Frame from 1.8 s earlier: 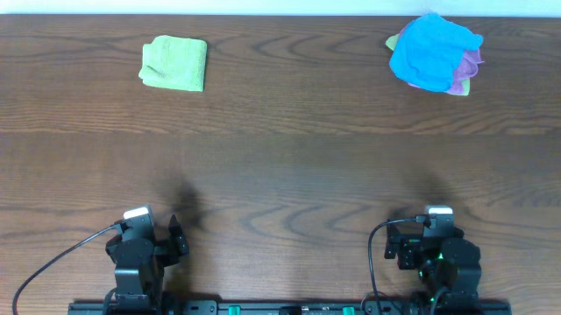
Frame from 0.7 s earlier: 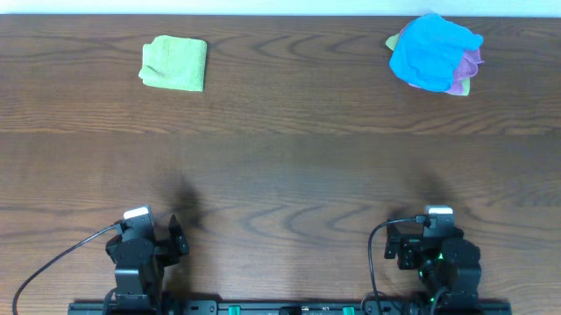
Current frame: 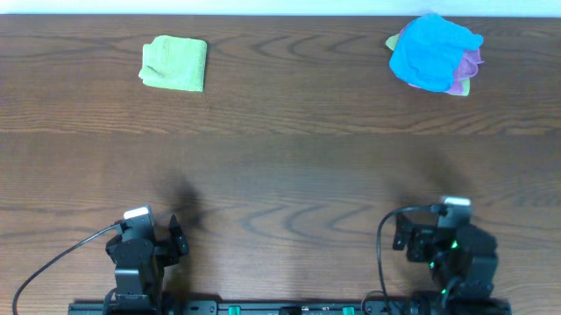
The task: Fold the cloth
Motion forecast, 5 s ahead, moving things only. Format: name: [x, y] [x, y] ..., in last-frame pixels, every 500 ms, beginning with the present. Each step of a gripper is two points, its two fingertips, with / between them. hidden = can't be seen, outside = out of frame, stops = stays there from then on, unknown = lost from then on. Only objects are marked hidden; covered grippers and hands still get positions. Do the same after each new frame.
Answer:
blue cloth: [432, 53] [432, 53] [432, 53] [432, 53] [432, 53] [431, 53] [429, 54] [427, 53] [422, 63] [371, 93] [290, 135]
robot's right gripper: [399, 212]/[445, 216] [419, 146]/[468, 153] [432, 69]/[479, 80] [439, 21]/[484, 32] [418, 32]/[453, 40] [411, 42]/[443, 50] [424, 49]/[428, 50] [432, 44]/[432, 44] [446, 44]/[446, 44] [384, 68]/[384, 68] [294, 113]/[294, 113]

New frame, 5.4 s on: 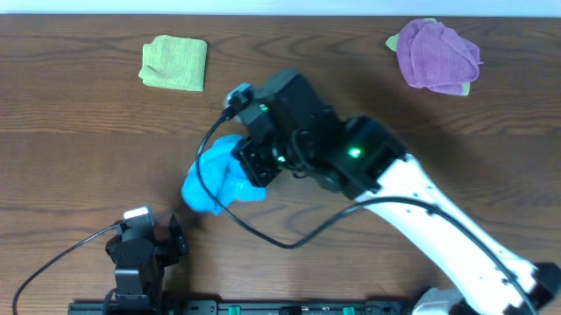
blue cloth: [226, 172] [265, 154] [281, 144] [281, 144] [281, 144] [281, 144] [280, 144] [279, 144] [279, 144] [281, 144] [284, 144]
robot's left gripper: [130, 228]/[173, 218] [130, 228]/[173, 218] [158, 218]/[199, 216] [178, 212]/[210, 203] [193, 177]/[224, 163] [198, 175]/[224, 155] [195, 174]/[219, 153] [195, 174]/[219, 153] [195, 174]/[219, 153] [195, 176]/[217, 152] [214, 188]/[238, 162]
robot's right gripper: [232, 155]/[232, 155] [295, 103]/[326, 95] [303, 116]/[343, 110] [272, 136]/[310, 126] [263, 149]/[297, 140] [260, 151]/[291, 142] [264, 152]/[288, 145] [277, 149]/[277, 149] [281, 140]/[281, 140] [310, 143]/[310, 143] [332, 138]/[332, 138]

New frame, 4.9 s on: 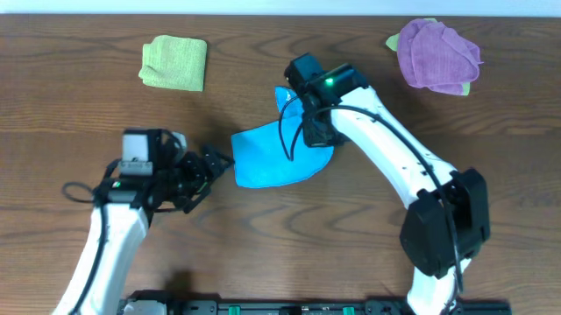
blue cloth: [284, 144] [284, 144] [284, 144] [284, 144] [284, 141] [276, 131] [262, 104] [268, 63] [279, 66] [282, 93] [284, 115]
robot's left gripper: [210, 187]/[233, 161] [220, 186]/[243, 162] [240, 187]/[262, 163] [245, 187]/[268, 164] [257, 171]/[258, 170] [244, 128]/[245, 128] [232, 67]/[233, 66] [230, 34]/[230, 34] [233, 41]/[233, 41] [240, 95]/[240, 95] [241, 127]/[241, 127]
robot's right gripper: [331, 139]/[331, 139] [333, 137]/[333, 137] [331, 137]/[331, 137] [330, 138]/[330, 138] [328, 139]/[328, 139] [317, 120]/[317, 120] [309, 64]/[309, 64] [341, 18]/[341, 18] [343, 43]/[343, 43] [354, 88]/[354, 88] [348, 136]/[348, 136]

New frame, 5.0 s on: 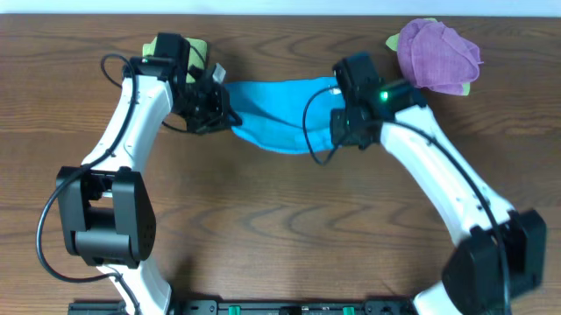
blue cloth: [284, 114] [291, 138] [293, 149] [291, 130] [290, 124] stops
robot's left gripper: [240, 124]/[241, 123] [246, 176]/[247, 176] [245, 174]/[246, 173] [242, 130]/[243, 129] [237, 106]/[238, 106] [238, 101]/[239, 101] [239, 103]/[240, 102] [236, 101]/[240, 98] [225, 105]/[244, 96] [219, 95]/[238, 85] [243, 100]/[247, 98]
robot's right gripper: [348, 133]/[348, 133] [356, 179]/[356, 179] [347, 178]/[347, 178] [351, 137]/[351, 137] [349, 123]/[349, 123] [351, 119]/[351, 119] [348, 118]/[348, 118] [350, 117]/[354, 117] [343, 118]/[367, 121] [343, 124]/[372, 132] [328, 131]/[355, 150]

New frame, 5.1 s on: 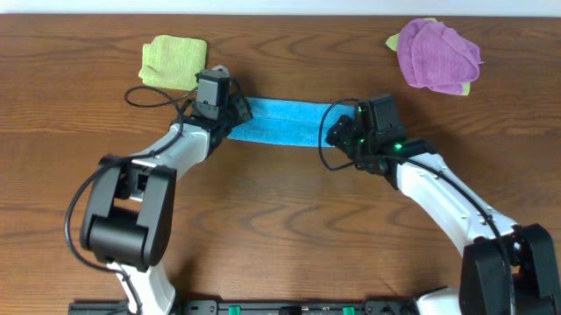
blue cloth: [291, 123] [291, 123] [291, 123] [291, 123] [291, 122] [289, 121] [283, 120] [277, 119] [271, 118] [264, 117] [259, 117]
robot's left gripper: [242, 105]/[245, 104] [242, 115]/[243, 114] [242, 115]/[243, 114] [242, 115]/[243, 114] [243, 115]/[243, 115] [243, 115]/[244, 115] [243, 116]/[244, 116] [244, 116]/[245, 116] [232, 108]/[233, 108] [209, 98]/[209, 98] [192, 104]/[192, 103]
robot's right gripper: [330, 131]/[357, 151] [334, 132]/[361, 153] [331, 129]/[356, 149] [331, 127]/[356, 147] [331, 120]/[351, 136] [339, 118]/[339, 118] [325, 106]/[325, 106] [294, 108]/[294, 108] [285, 101]/[285, 101] [279, 98]/[279, 98] [254, 100]/[255, 100]

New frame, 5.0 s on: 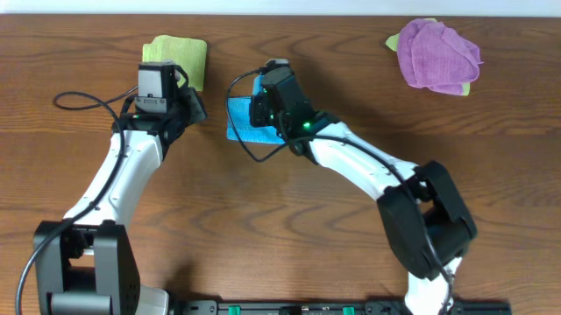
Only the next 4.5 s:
robot's left gripper: [192, 104]/[192, 103] [189, 105]/[190, 104] [189, 105]/[190, 105] [185, 105]/[186, 105] [169, 107]/[179, 102] [164, 124]/[189, 108] [184, 141]/[205, 122] [215, 152]/[234, 130] [224, 148]/[240, 124] [233, 136]/[244, 119]
robot's right gripper: [254, 100]/[255, 100] [242, 112]/[243, 112] [234, 115]/[240, 114] [209, 137]/[232, 132] [222, 117]/[249, 112] [268, 102]/[311, 94] [344, 146]/[390, 139] [371, 196]/[416, 191] stops

